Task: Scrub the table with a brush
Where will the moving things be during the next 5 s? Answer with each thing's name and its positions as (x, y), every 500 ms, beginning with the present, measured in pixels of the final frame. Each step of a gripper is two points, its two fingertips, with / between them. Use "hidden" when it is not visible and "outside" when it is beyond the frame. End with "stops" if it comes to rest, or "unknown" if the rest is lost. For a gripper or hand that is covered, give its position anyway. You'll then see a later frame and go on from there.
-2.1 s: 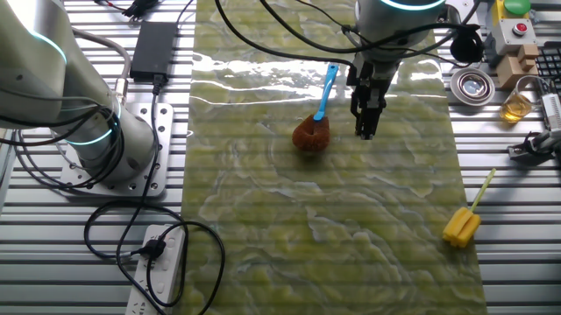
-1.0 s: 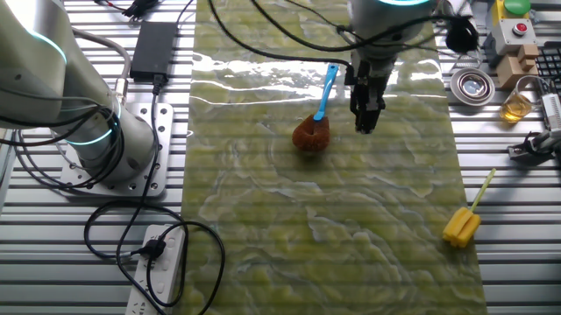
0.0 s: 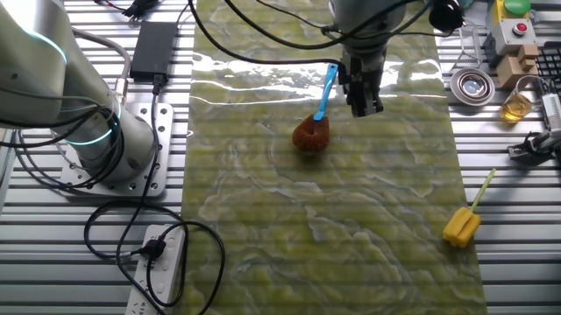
gripper: (358, 114)/(358, 114) (358, 114)/(358, 114) (359, 114)/(359, 114) (357, 114)/(357, 114) (356, 113)/(356, 113) (357, 113)/(357, 113) (357, 113)/(357, 113) (357, 113)/(357, 113) (352, 108)/(352, 108) (343, 90)/(349, 96) (340, 90)/(347, 95)

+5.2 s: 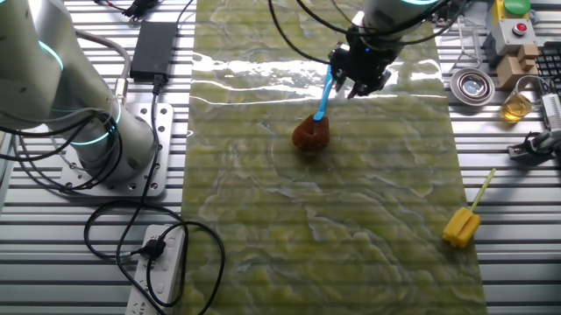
brown scrub brush with blue handle: (316, 116) (316, 116) (316, 116) (316, 116) (316, 116) (316, 116) (316, 116) (316, 116) (312, 115) (307, 114) (302, 115)
gripper: (341, 90)/(348, 95) (337, 90)/(347, 94) (322, 79)/(344, 90) (321, 75)/(337, 82) (320, 77)/(335, 84) (321, 78)/(336, 84) (321, 80)/(336, 86) (320, 80)/(335, 85) (323, 82)/(333, 86) (326, 77)/(332, 80) (326, 77)/(332, 80)

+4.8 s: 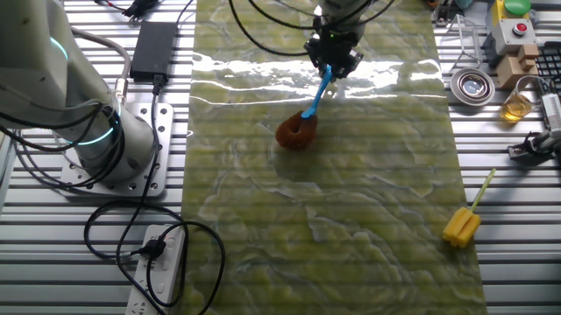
brown scrub brush with blue handle: (304, 115) (305, 115) (310, 116) (331, 123) (341, 116) (321, 102) (304, 118) (320, 127) (327, 117) (319, 107) (318, 120)
gripper: (325, 77)/(331, 80) (329, 76)/(334, 79) (338, 78)/(343, 82) (349, 81)/(356, 83) (362, 76)/(368, 79) (353, 67)/(359, 71) (335, 81)/(341, 85) (348, 87)/(354, 91) (353, 78)/(359, 82) (350, 70)/(355, 74) (348, 80)/(353, 84)

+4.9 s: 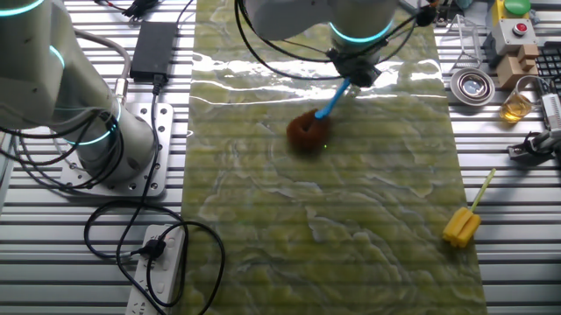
brown scrub brush with blue handle: (317, 117) (321, 129) (314, 118) (316, 104) (330, 109) (339, 122) (330, 126) (315, 122) (305, 117) (316, 105) (339, 106)
gripper: (348, 78)/(353, 82) (348, 87)/(353, 91) (342, 81)/(347, 85) (344, 69)/(349, 73) (361, 69)/(366, 73) (369, 84)/(375, 88) (357, 90)/(363, 94) (341, 91)/(347, 96) (337, 82)/(342, 87) (352, 69)/(356, 74) (374, 71)/(378, 76)

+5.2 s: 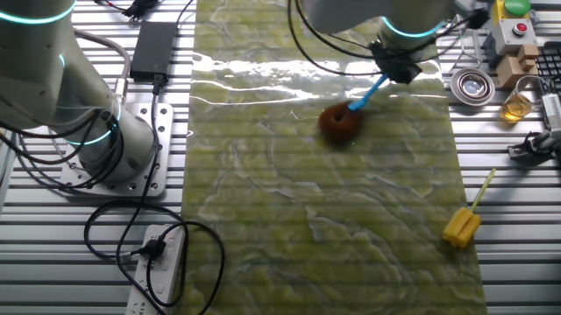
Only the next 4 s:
brown scrub brush with blue handle: (352, 109) (356, 126) (338, 127) (332, 110) (331, 98) (349, 111) (351, 124) (341, 117) (337, 111)
gripper: (383, 73)/(388, 77) (386, 88)/(391, 92) (370, 89)/(376, 94) (356, 77)/(360, 82) (371, 68)/(375, 73) (388, 81)/(392, 86) (382, 92)/(387, 97) (373, 86)/(377, 92) (370, 81)/(374, 86)

